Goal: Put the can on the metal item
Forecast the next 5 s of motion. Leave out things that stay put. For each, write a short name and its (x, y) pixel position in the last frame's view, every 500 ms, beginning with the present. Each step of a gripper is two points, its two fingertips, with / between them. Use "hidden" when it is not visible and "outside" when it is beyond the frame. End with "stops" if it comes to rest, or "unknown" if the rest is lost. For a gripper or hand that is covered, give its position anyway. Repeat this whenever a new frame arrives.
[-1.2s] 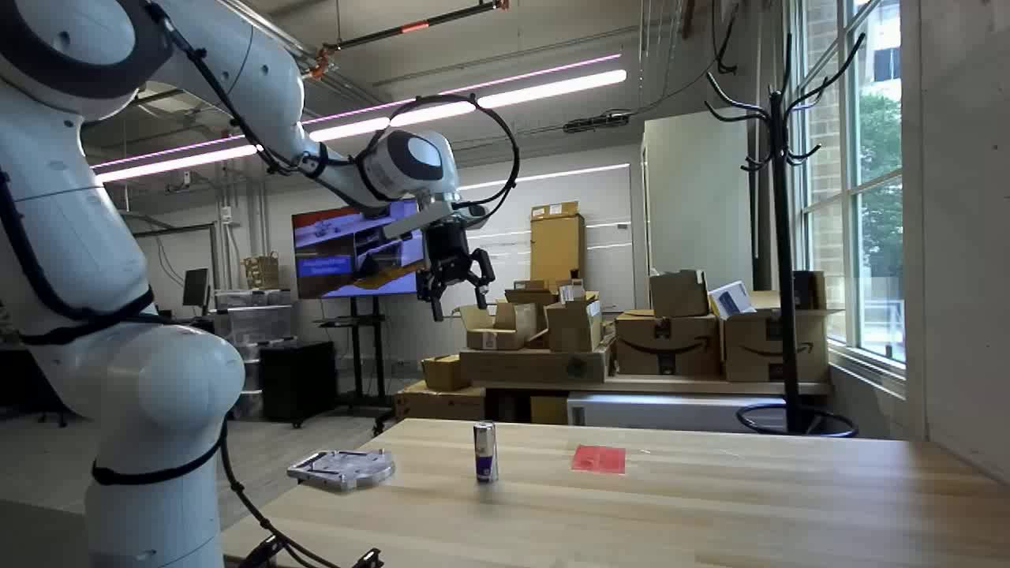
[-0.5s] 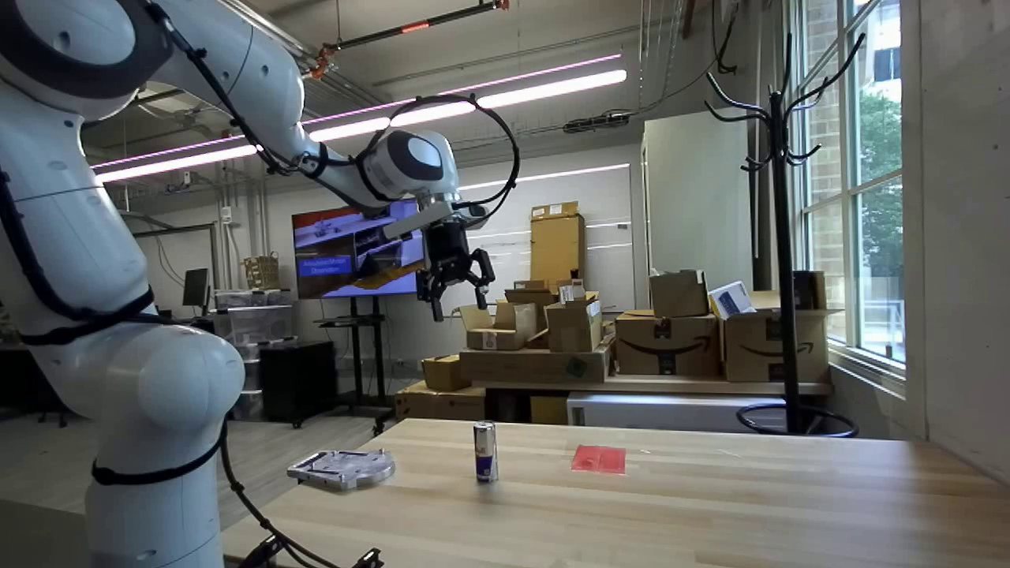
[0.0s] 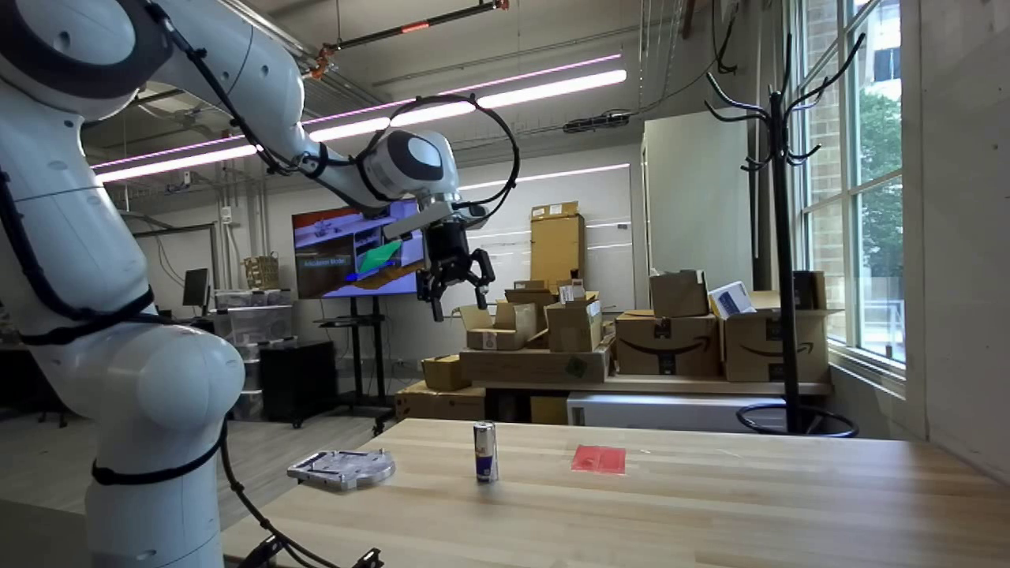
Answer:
blue and silver can: (484, 451) (484, 451) (484, 451) (484, 451) (484, 451) (484, 451) (484, 451) (484, 451) (486, 451) (481, 440) (442, 408)
gripper: (483, 310)/(442, 322) (495, 304)/(457, 321) (504, 326)/(470, 344) (503, 362)/(470, 377) (497, 399)/(465, 408) (496, 415)/(464, 424) (497, 429)/(464, 438) (498, 432)/(465, 440) (494, 438)/(474, 443) (494, 429)/(474, 435) (452, 391)/(432, 400)

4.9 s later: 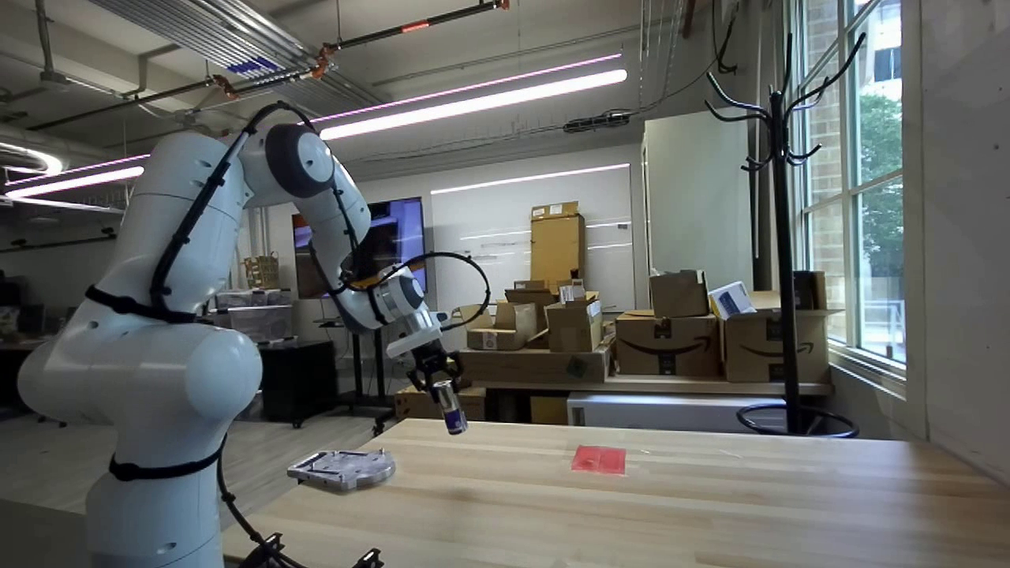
blue and silver can: (450, 407) (393, 412) (358, 421) (343, 430) stops
gripper: (460, 394)/(440, 403) (401, 396)/(381, 405) (363, 405)/(343, 416) (352, 415)/(332, 426) (350, 421)/(330, 431) (353, 420)/(330, 432) (358, 419)/(326, 436) (363, 393)/(333, 410) (398, 371)/(369, 389) (429, 388)/(396, 403) (450, 390)/(416, 403)

